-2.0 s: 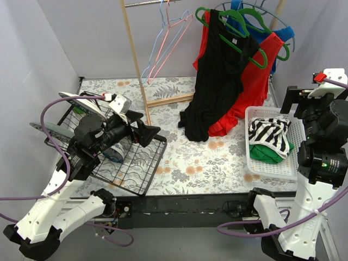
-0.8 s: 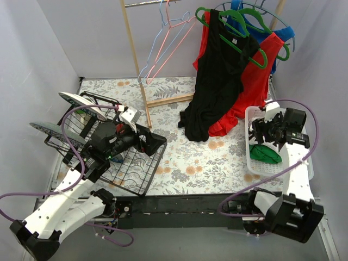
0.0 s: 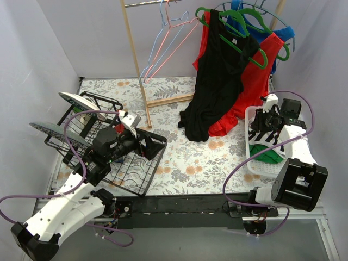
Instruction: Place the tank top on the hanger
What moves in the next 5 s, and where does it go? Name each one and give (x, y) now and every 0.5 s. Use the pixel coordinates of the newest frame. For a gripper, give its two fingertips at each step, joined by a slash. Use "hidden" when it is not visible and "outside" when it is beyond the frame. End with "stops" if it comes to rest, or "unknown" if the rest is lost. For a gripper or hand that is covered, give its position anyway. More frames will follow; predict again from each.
black and white striped tank top: (269, 136) (269, 136) (269, 136) (269, 136) (265, 127) (258, 109) (218, 116) (207, 152) (208, 148) stops
robot's left gripper: (150, 134)/(165, 145) (150, 135)/(165, 145) (151, 135)/(165, 145) (151, 135)/(165, 146) (151, 135)/(165, 145) (151, 133)/(165, 143) (149, 126)/(164, 138) (157, 136)/(169, 145) (190, 162)/(199, 168) (206, 158)/(219, 164) (197, 161)/(199, 162)
robot's right gripper: (252, 126)/(256, 125) (251, 129)/(251, 129) (267, 100)/(267, 100) (250, 129)/(262, 126) (254, 130)/(255, 130) (274, 93)/(274, 93) (250, 81)/(250, 81) (199, 130)/(200, 129) (214, 124)/(221, 113) (227, 132)/(237, 123) (226, 141)/(232, 136)

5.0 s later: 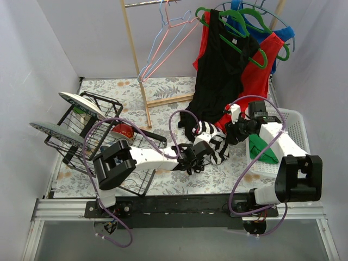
black and white striped tank top: (208, 148) (199, 144) (200, 146) (190, 163) (191, 165) (197, 162) (197, 162) (198, 160) stops
robot's left gripper: (197, 161)/(199, 162) (176, 147)/(177, 147) (166, 150)/(174, 153) (171, 144)/(185, 151) (177, 160)/(190, 163) (179, 179)/(191, 180) (176, 179)/(190, 182) (180, 176)/(192, 180) (183, 175)/(194, 179) (188, 180)/(190, 180) (184, 173)/(185, 174)
robot's right gripper: (226, 141)/(232, 136) (230, 117)/(230, 117) (228, 106)/(228, 106) (203, 171)/(201, 166) (213, 150)/(216, 137) (212, 139)/(217, 130) (212, 136)/(212, 136) (218, 115)/(218, 115) (212, 131)/(217, 124) (206, 147)/(210, 140) (212, 131)/(212, 131)

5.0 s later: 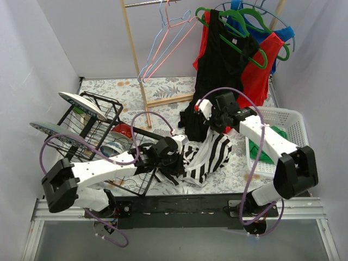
black and white striped tank top: (199, 158) (192, 126) (202, 117) (199, 150) (198, 154) stops
robot's left gripper: (183, 171)/(184, 172) (183, 111)/(184, 112) (172, 90)/(173, 91) (172, 145)/(173, 146) (166, 144)/(176, 148) (157, 84)/(176, 89) (155, 50)/(170, 50) (157, 51)/(170, 51) (155, 51)/(168, 53) (161, 54)/(165, 55) (165, 52)/(167, 52)
robot's right gripper: (212, 128)/(212, 128) (225, 76)/(225, 76) (249, 59)/(249, 59) (219, 127)/(219, 127) (213, 138)/(218, 129) (211, 131)/(217, 120) (210, 143)/(214, 134) stops

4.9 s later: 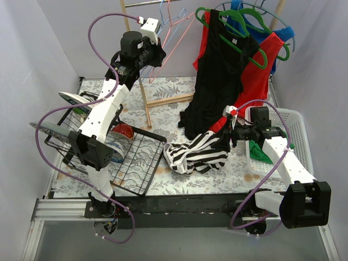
pink wire hanger: (171, 40) (173, 39) (176, 51) (183, 80) (193, 121) (199, 140) (207, 144) (221, 147) (232, 150) (230, 153) (228, 155)
robot's left gripper: (165, 54)/(166, 54) (165, 52)/(167, 52) (166, 63)/(167, 63) (167, 103)/(168, 103) (183, 144)/(184, 145) (183, 147)/(184, 148) (180, 142)/(185, 149) (167, 156)/(175, 160) (172, 160)/(179, 163) (174, 159)/(182, 163) (175, 157)/(176, 157)
robot's right gripper: (211, 145)/(214, 136) (211, 146)/(214, 136) (211, 148)/(213, 138) (218, 137)/(220, 122) (218, 130)/(219, 114) (208, 141)/(208, 133) (216, 136)/(216, 136) (237, 134)/(237, 134) (240, 145)/(240, 145) (241, 148)/(241, 148) (239, 151)/(239, 151)

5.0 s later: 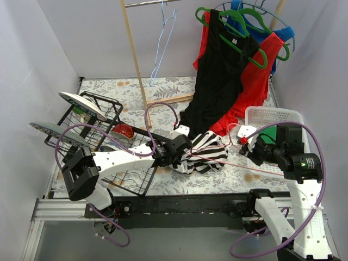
pink wire hanger: (228, 155) (224, 158) (219, 154) (215, 149) (210, 145) (206, 144) (199, 150) (197, 148) (187, 144) (182, 138) (179, 133)
robot's left gripper: (175, 157)/(176, 157) (175, 153)/(176, 153) (180, 150)/(181, 150) (185, 137)/(186, 137) (186, 135)/(187, 135) (182, 125)/(197, 134) (181, 137)/(189, 156) (186, 154)/(187, 155) (179, 151)/(179, 152) (171, 146)/(172, 147) (173, 143)/(174, 143)
robot's right gripper: (239, 151)/(239, 151) (236, 156)/(236, 156) (229, 151)/(229, 151) (223, 149)/(223, 149) (217, 140)/(217, 140) (214, 139)/(214, 139) (204, 147)/(204, 147) (202, 141)/(202, 141) (202, 139)/(201, 132) (211, 137)/(216, 124) (207, 151)/(213, 141)

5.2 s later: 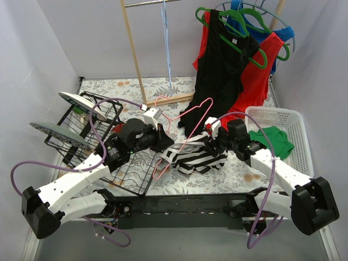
black and white striped tank top: (195, 154) (195, 153) (194, 152) (193, 153) (193, 152) (194, 149) (195, 145) (194, 143) (193, 141) stops
pink wire hanger: (179, 132) (178, 130) (176, 131) (170, 134) (168, 135) (170, 137) (172, 138) (172, 133) (170, 129) stops
robot's left gripper: (173, 141)/(174, 141) (172, 140)/(173, 140) (172, 140)/(173, 140) (165, 146)/(166, 146) (165, 145)/(166, 144) (163, 149)/(164, 149) (166, 151)/(167, 151) (163, 144)/(164, 145) (158, 137)/(159, 138) (157, 138)/(158, 139) (161, 136)/(162, 136)
robot's right gripper: (205, 148)/(211, 139) (214, 135)/(221, 129) (202, 140)/(210, 130) (193, 137)/(201, 129) (192, 134)/(195, 130) (201, 119)/(201, 119) (204, 104)/(204, 104) (209, 102)/(209, 102) (208, 101)/(208, 101) (202, 105)/(202, 105) (207, 113)/(207, 113)

